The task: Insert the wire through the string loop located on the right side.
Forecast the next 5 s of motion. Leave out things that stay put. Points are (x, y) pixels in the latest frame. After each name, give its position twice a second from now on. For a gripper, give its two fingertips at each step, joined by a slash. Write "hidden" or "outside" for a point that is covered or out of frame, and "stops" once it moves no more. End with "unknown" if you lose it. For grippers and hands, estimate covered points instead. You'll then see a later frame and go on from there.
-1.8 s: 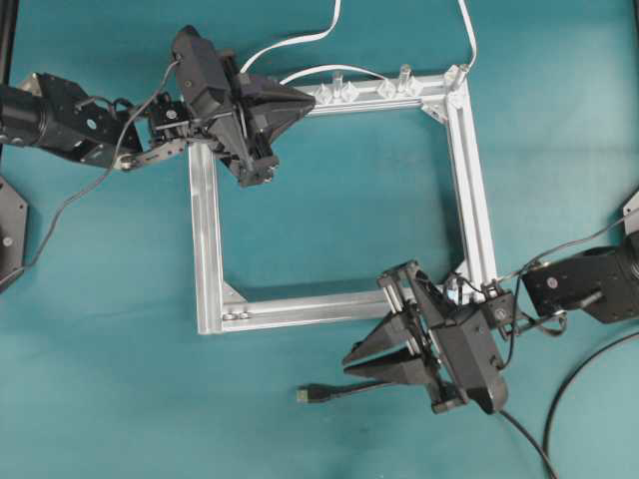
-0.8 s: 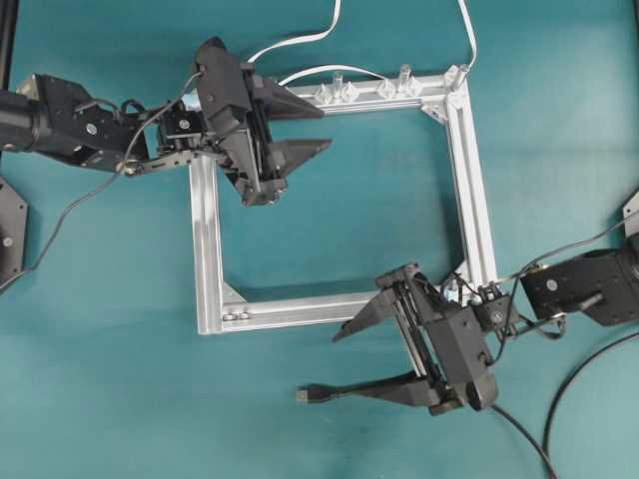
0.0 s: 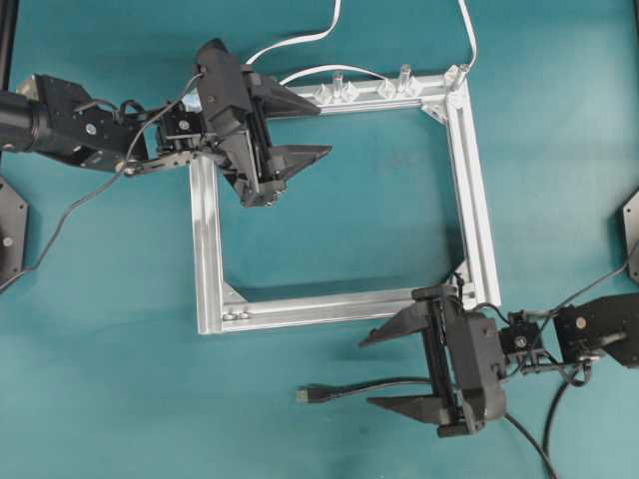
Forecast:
black USB cable: (489, 403) (489, 403) (489, 403) (489, 405) (489, 406) (494, 401) (503, 393) (517, 387) (546, 379) (563, 377) (571, 374)
robot's right gripper: (373, 410)/(362, 343) (354, 426)/(345, 361) (352, 425)/(344, 363) (354, 412)/(349, 377) (355, 398)/(354, 393) (356, 393)/(356, 388) (361, 391)/(359, 385) (363, 388)/(362, 383) (416, 372)/(414, 366) (501, 347)/(500, 341) (535, 330)/(534, 325)

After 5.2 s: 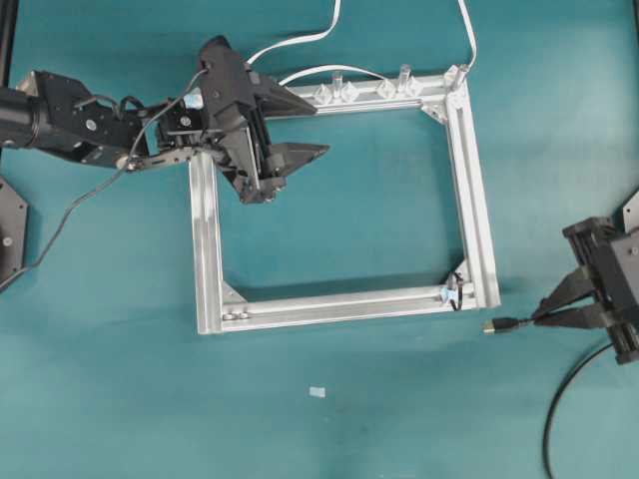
black USB cable: (573, 371) (583, 361) (583, 361) (583, 361) (583, 361) (583, 361) (583, 362) (583, 362) (583, 362) (581, 363) (575, 362)
robot's right gripper: (537, 322)/(535, 317) (524, 278)/(523, 273) (524, 277)/(523, 272) (525, 276)/(524, 271) (526, 276)/(524, 271) (526, 276)/(524, 271) (525, 277)/(524, 272) (526, 281)/(525, 276) (524, 286)/(522, 281) (489, 294)/(488, 290) (458, 301)/(457, 296)

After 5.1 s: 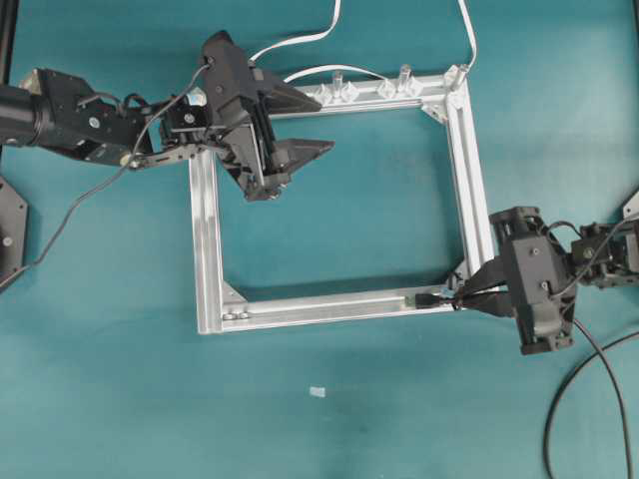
black USB cable: (574, 361) (572, 360) (572, 360) (572, 360) (572, 360) (572, 360) (572, 360) (572, 359) (572, 359) (573, 356) (562, 347)
robot's left gripper: (316, 100)/(332, 149) (319, 115)/(334, 165) (322, 202)/(331, 253) (318, 251)/(325, 301) (357, 271)/(363, 322) (398, 280)/(405, 331) (423, 276)/(429, 328) (425, 288)/(427, 308) (426, 287)/(428, 307) (425, 288)/(428, 308) (406, 283)/(408, 303)
robot's right gripper: (456, 301)/(455, 296) (453, 301)/(452, 296) (452, 301)/(451, 296) (454, 300)/(453, 295) (453, 300)/(452, 295) (454, 298)/(453, 293) (454, 298)/(453, 293) (454, 298)/(453, 293) (459, 297)/(458, 292) (462, 307)/(457, 281) (496, 316)/(485, 260)

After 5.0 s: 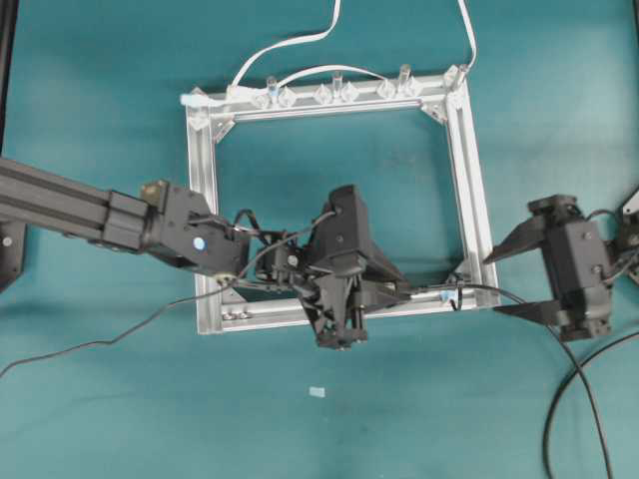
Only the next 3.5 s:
black USB cable: (562, 347) (540, 352) (507, 351) (485, 343) (472, 327) stops
robot's left gripper: (407, 283)/(408, 303) (361, 281)/(363, 301) (309, 285)/(310, 306) (237, 284)/(239, 304) (172, 301)/(174, 320) (166, 301)/(169, 321) (162, 287)/(168, 332) (162, 264)/(164, 311)
robot's right gripper: (496, 316)/(485, 260) (513, 311)/(501, 255) (513, 311)/(501, 255) (514, 310)/(502, 255) (514, 310)/(502, 255) (514, 310)/(502, 255) (514, 310)/(502, 254) (520, 292)/(508, 233)

